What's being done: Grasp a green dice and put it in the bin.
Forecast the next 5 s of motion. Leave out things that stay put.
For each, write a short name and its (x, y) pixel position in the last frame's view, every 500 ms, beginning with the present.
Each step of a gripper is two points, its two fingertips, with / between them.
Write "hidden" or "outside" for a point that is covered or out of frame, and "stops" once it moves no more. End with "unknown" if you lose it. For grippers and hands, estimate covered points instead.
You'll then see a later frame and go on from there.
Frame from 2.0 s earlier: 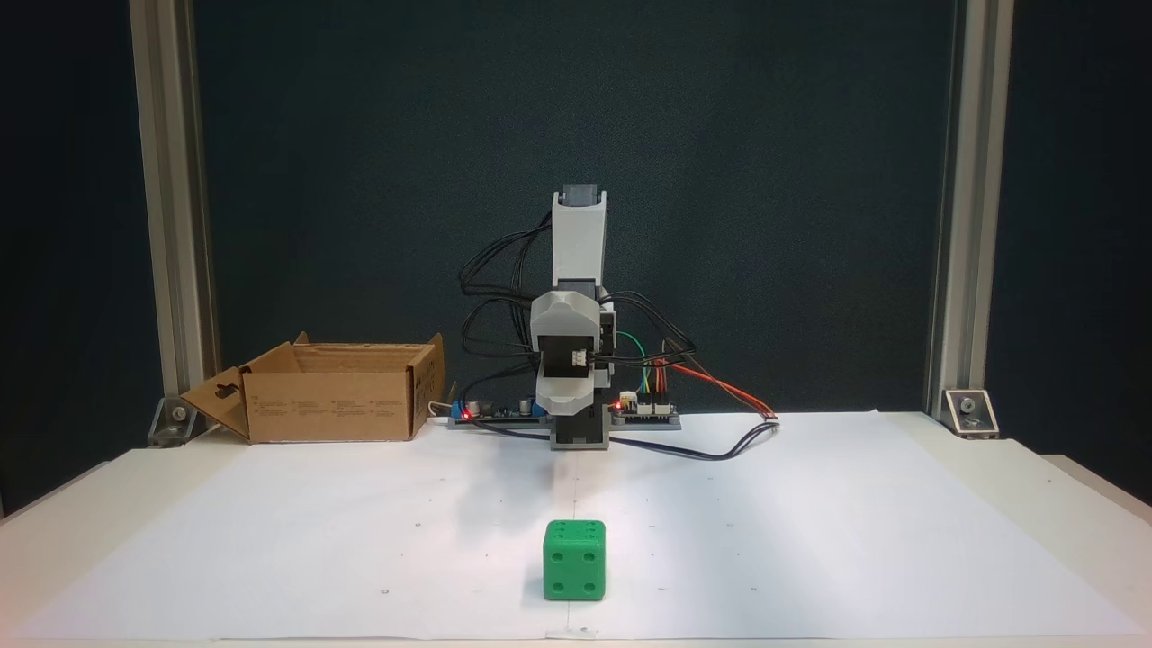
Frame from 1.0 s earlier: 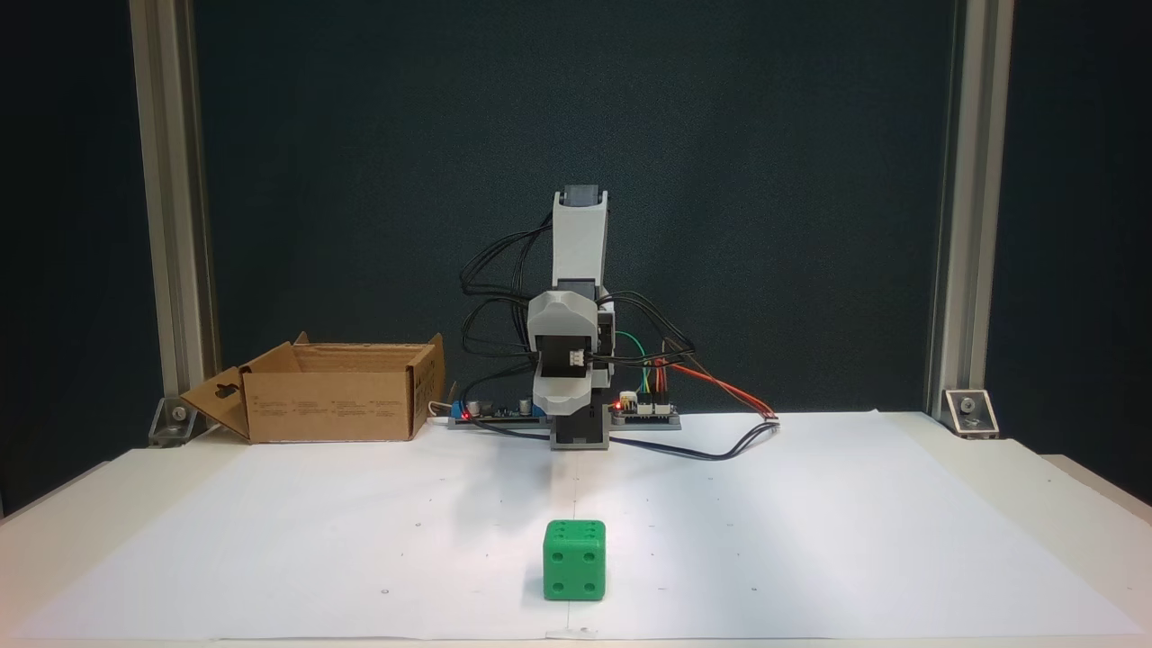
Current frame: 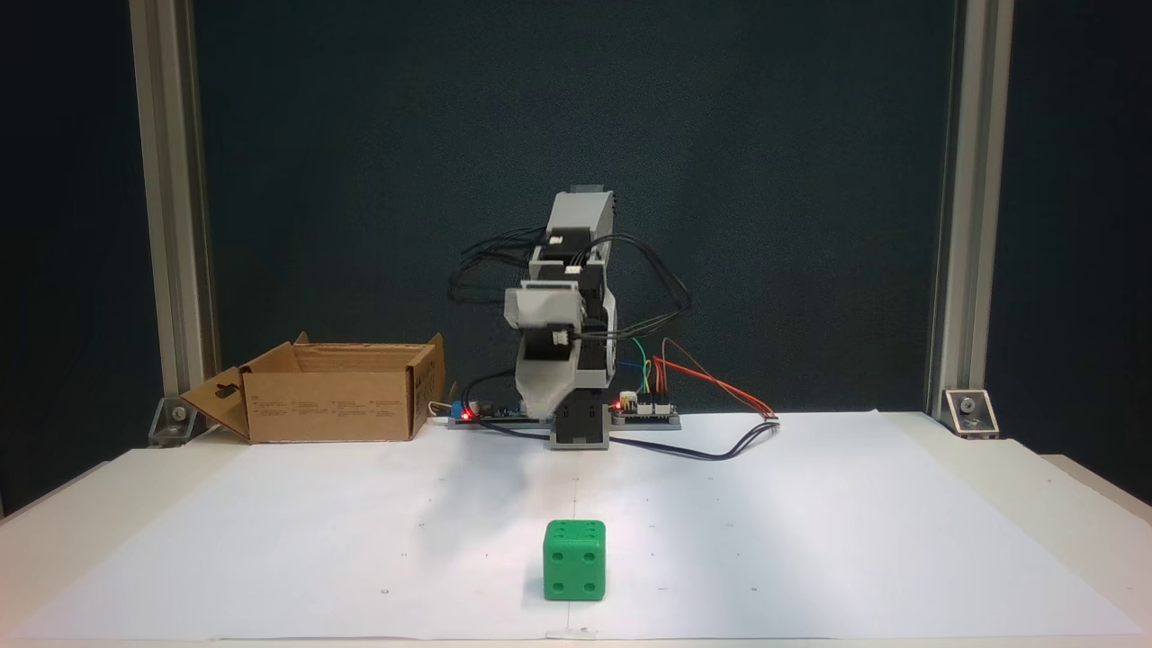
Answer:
green dice: (574, 560) (574, 560) (574, 560) (574, 560) (574, 560) (574, 560) (574, 560) (574, 560) (574, 561) (573, 557) (562, 456)
gripper: (543, 257)/(543, 336) (560, 272)/(562, 331) (548, 300)/(560, 338) (548, 387)/(564, 411) (586, 397)/(593, 418) (586, 451)/(594, 459) (587, 508)/(595, 505) (588, 579)/(596, 562) (588, 615)/(596, 592) (587, 629)/(592, 615) (564, 583)/(571, 572)

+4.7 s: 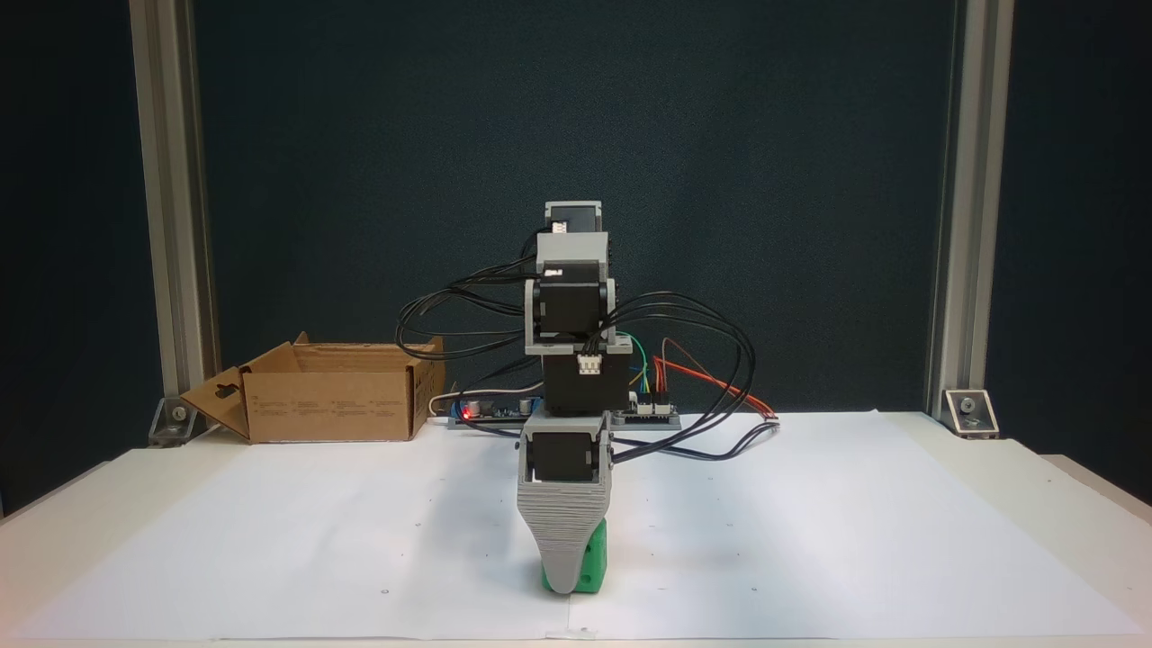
green dice: (572, 554) (554, 391) (432, 331) (338, 308) hidden hidden hidden hidden hidden hidden hidden
gripper: (582, 629)/(587, 616) (555, 421)/(564, 429) (344, 346)/(376, 359) (260, 288)/(289, 302) (292, 342)/(320, 350) (270, 337)/(321, 355) (209, 247)/(266, 289) (396, 178)/(430, 252) (531, 251)/(540, 321) (538, 242)/(543, 326) (548, 263)/(550, 345)

